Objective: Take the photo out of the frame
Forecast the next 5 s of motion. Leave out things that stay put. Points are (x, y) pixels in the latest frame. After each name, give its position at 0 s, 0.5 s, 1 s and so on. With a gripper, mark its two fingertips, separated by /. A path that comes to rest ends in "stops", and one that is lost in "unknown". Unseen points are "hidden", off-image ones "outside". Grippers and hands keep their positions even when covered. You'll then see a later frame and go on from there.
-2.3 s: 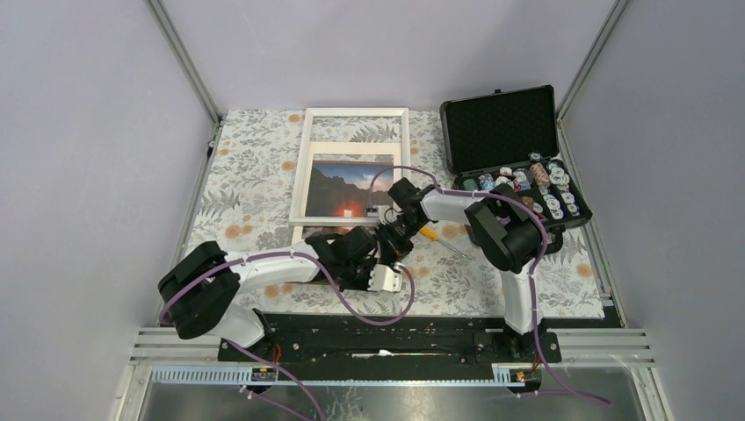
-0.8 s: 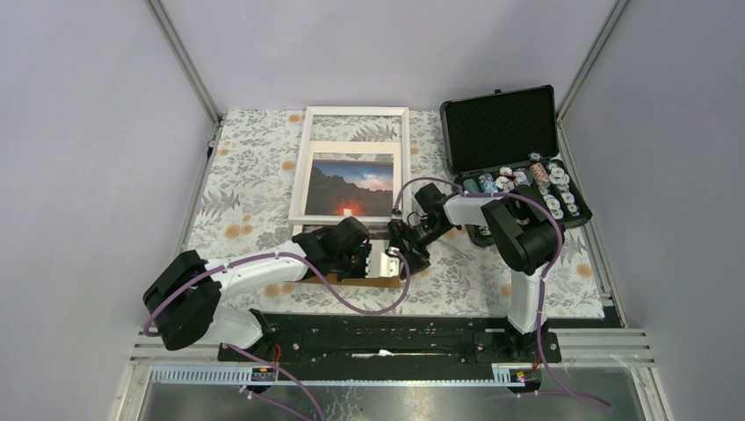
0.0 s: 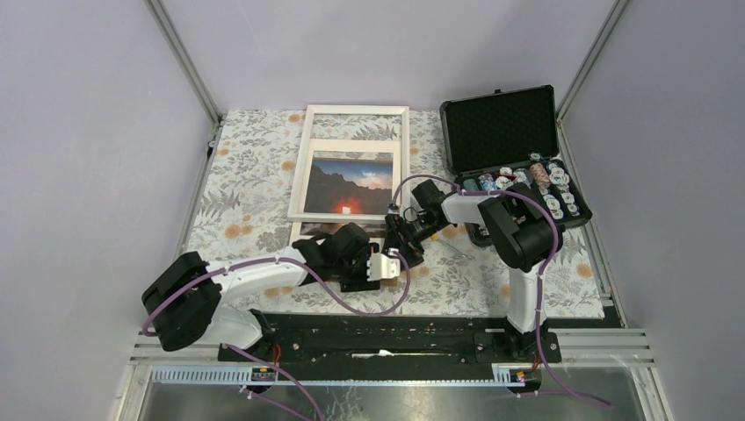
robot's left gripper: (363, 262)/(364, 284) (368, 262)/(370, 285) (370, 261)/(373, 284) (368, 269)/(369, 273) (368, 267)/(368, 267) (373, 259)/(373, 259) (371, 257)/(371, 257) (368, 257)/(368, 257) (367, 255)/(367, 255) (345, 245)/(351, 265) (340, 253)/(340, 253)
robot's right gripper: (380, 262)/(393, 271) (379, 261)/(392, 270) (377, 254)/(389, 264) (379, 250)/(390, 259) (407, 235)/(417, 229) (416, 252)/(422, 226) (399, 256)/(399, 235) (391, 254)/(390, 241) (388, 251)/(387, 245) (385, 242)/(385, 242) (386, 241)/(387, 236)

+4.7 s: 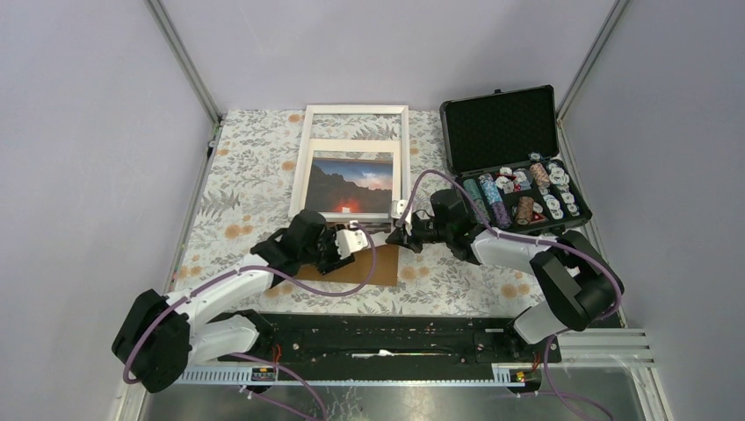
sunset landscape photo: (348, 198) (347, 204) (343, 206) (339, 186) (338, 112) (331, 128) (356, 167) stops
robot's left gripper: (341, 247)/(346, 261) (338, 245)/(338, 245) (319, 219)/(319, 219) (290, 157)/(290, 157) (304, 68)/(304, 68) (334, 159)/(334, 159) (356, 191)/(356, 191) (359, 196)/(359, 196) (354, 197)/(356, 220) (310, 126)/(332, 151) (237, 157)/(264, 152)
robot's right gripper: (386, 240)/(386, 240) (380, 243)/(389, 218) (378, 219)/(391, 192) (402, 161)/(422, 140) (419, 148)/(442, 133) (433, 150)/(458, 135) (432, 157)/(456, 143) (432, 158)/(455, 144) (431, 161)/(453, 147) (425, 156)/(447, 145) (471, 151)/(495, 153)

